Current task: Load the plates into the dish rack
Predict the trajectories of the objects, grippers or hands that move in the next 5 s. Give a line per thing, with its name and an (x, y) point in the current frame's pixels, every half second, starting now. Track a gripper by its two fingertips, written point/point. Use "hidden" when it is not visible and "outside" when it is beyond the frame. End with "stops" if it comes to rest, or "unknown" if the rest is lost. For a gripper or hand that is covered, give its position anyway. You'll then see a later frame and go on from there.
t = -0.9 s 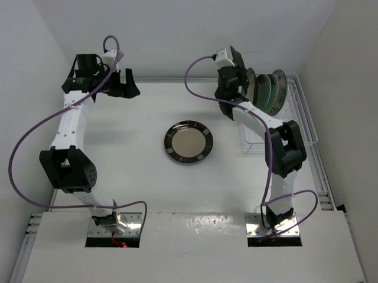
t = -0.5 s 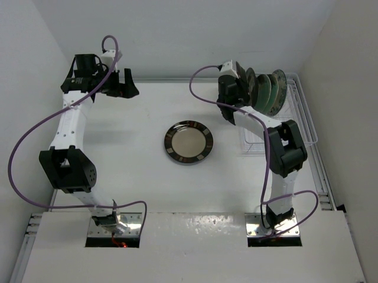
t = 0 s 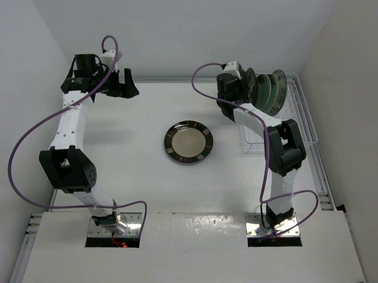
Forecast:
beige plate with dark patterned rim: (188, 141) (188, 141) (188, 141) (188, 141) (188, 141) (188, 141) (188, 141) (186, 141) (183, 140) (180, 138) (185, 136)
robot's left gripper: (121, 89)/(138, 92) (121, 90)/(138, 92) (122, 90)/(139, 92) (122, 90)/(139, 92) (122, 90)/(139, 93) (121, 102)/(138, 106) (120, 111)/(137, 116) stops
robot's right gripper: (247, 87)/(248, 87) (246, 89)/(254, 89) (235, 84)/(254, 82) (232, 75)/(254, 73) (227, 80)/(249, 76) (208, 124)/(227, 118) (204, 151)/(223, 150) (202, 149)/(218, 153) (199, 143)/(206, 146) (200, 143)/(201, 143) (201, 130)/(201, 130)

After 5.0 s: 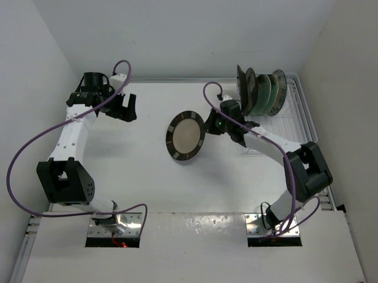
beige plate with dark patterned rim: (185, 136) (221, 98) (274, 62) (305, 73) (301, 85) (294, 88) (287, 93) (283, 95) (289, 94) (292, 93) (292, 93)
robot's left gripper: (119, 111)/(137, 117) (119, 111)/(137, 117) (119, 111)/(136, 117) (119, 112)/(136, 118) (118, 115)/(135, 120) (117, 117)/(135, 122) (116, 118)/(134, 123) stops
robot's right gripper: (202, 127)/(203, 127) (221, 91)/(221, 91) (313, 44)/(314, 44) (327, 52)/(328, 52) (323, 61)/(323, 61) (306, 67)/(307, 67) (296, 69)/(297, 69) (294, 76)/(295, 76) (297, 66)/(307, 65) (288, 62)/(310, 61) (291, 91)/(316, 99)

